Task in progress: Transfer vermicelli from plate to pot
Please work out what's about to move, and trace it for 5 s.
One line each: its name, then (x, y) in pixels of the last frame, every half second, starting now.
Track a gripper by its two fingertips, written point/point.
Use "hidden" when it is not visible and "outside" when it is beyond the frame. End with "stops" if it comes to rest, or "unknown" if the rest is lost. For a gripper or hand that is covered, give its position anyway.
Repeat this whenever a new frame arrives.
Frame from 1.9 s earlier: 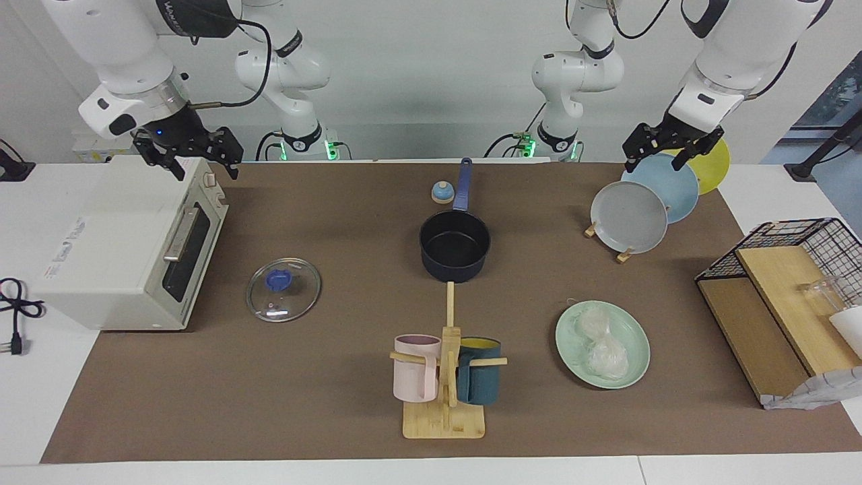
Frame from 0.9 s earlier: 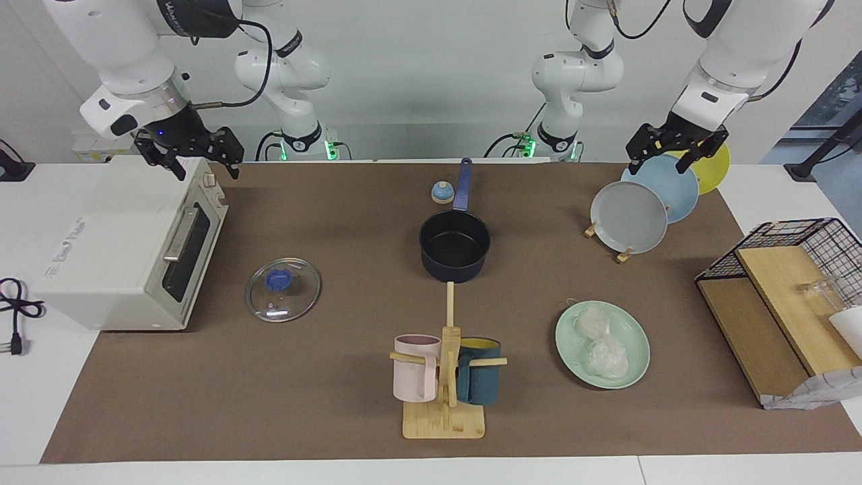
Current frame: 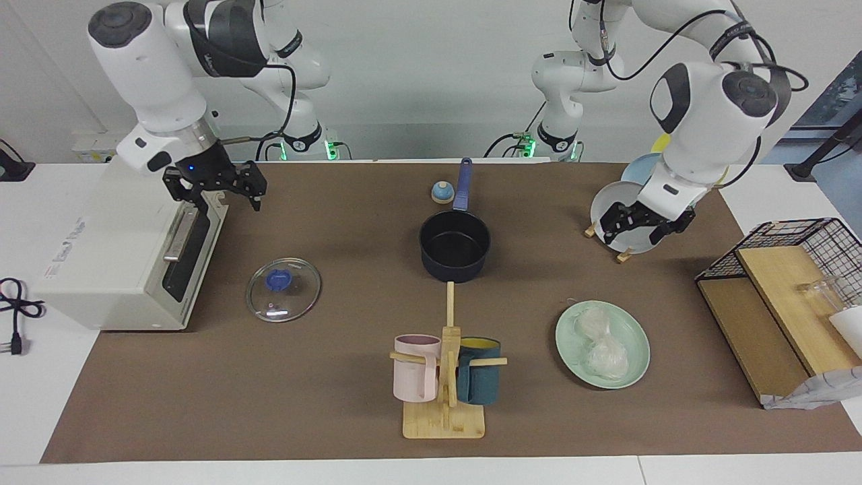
white vermicelli bundle: (602, 345) (602, 345) (602, 345) (602, 345) (603, 347) (600, 302) (504, 234) (454, 228) (450, 235) (456, 247) (457, 248)
glass lid with blue knob: (283, 290) (283, 290) (283, 290) (283, 290) (283, 290) (283, 290) (285, 289) (288, 276) (296, 263) (325, 252) (385, 231)
robot's left gripper: (611, 240)/(654, 239) (581, 299)/(621, 301) (579, 323)/(617, 324) (579, 330)/(616, 333) (591, 334)/(603, 335) (597, 293)/(606, 293) (502, 206)/(511, 206) (435, 210)/(444, 210) (454, 233)/(462, 233) (449, 243)/(462, 244) (479, 219)/(517, 221)
robot's right gripper: (206, 210)/(255, 207) (233, 254)/(277, 249) (258, 273)/(299, 265) (263, 288)/(301, 279) (261, 290)/(298, 282) (265, 289)/(298, 282) (269, 289)/(295, 283) (269, 276)/(297, 269) (290, 254)/(320, 247) (308, 251)/(337, 242) (363, 228)/(392, 220)

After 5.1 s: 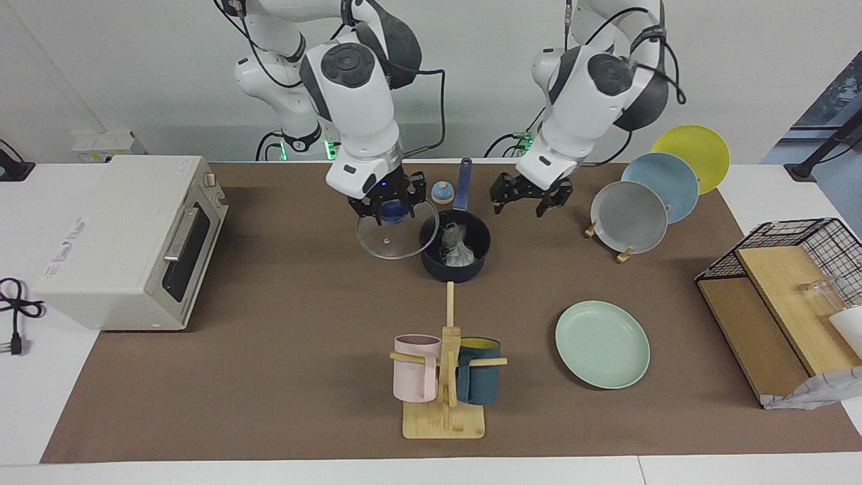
glass lid with blue knob: (397, 226) (441, 229) (456, 237) stops
robot's left gripper: (498, 213)/(536, 216) (593, 200)/(634, 201) (622, 201)/(664, 201) (624, 187)/(668, 186) (620, 178)/(665, 177) (615, 178)/(659, 177) (616, 178)/(659, 177) (617, 177)/(661, 175) stops
robot's right gripper: (379, 223)/(408, 216) (449, 219)/(475, 215) (443, 234)/(468, 230) (442, 229)/(467, 226) (441, 229)/(466, 226) (443, 230)/(468, 228) (445, 231)/(470, 228) (447, 232)/(472, 229) (450, 230)/(475, 226) (447, 232)/(472, 228) (443, 234)/(468, 231)

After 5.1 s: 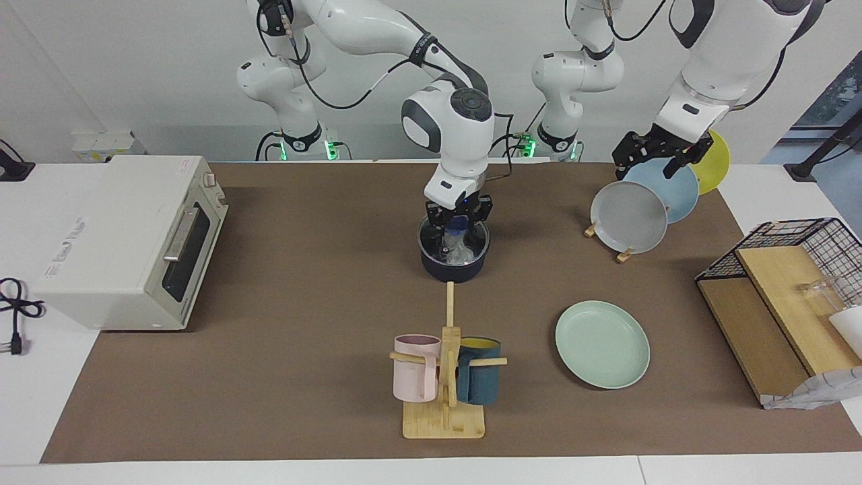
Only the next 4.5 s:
robot's right gripper: (443, 234)/(468, 231) (434, 235)/(472, 231) (362, 214)/(408, 212) (225, 164)/(276, 165) (224, 171)/(273, 173) (209, 173)/(257, 176) (195, 174)/(245, 176) (191, 173)/(240, 175) (187, 174)/(236, 176) (181, 175)/(231, 175)

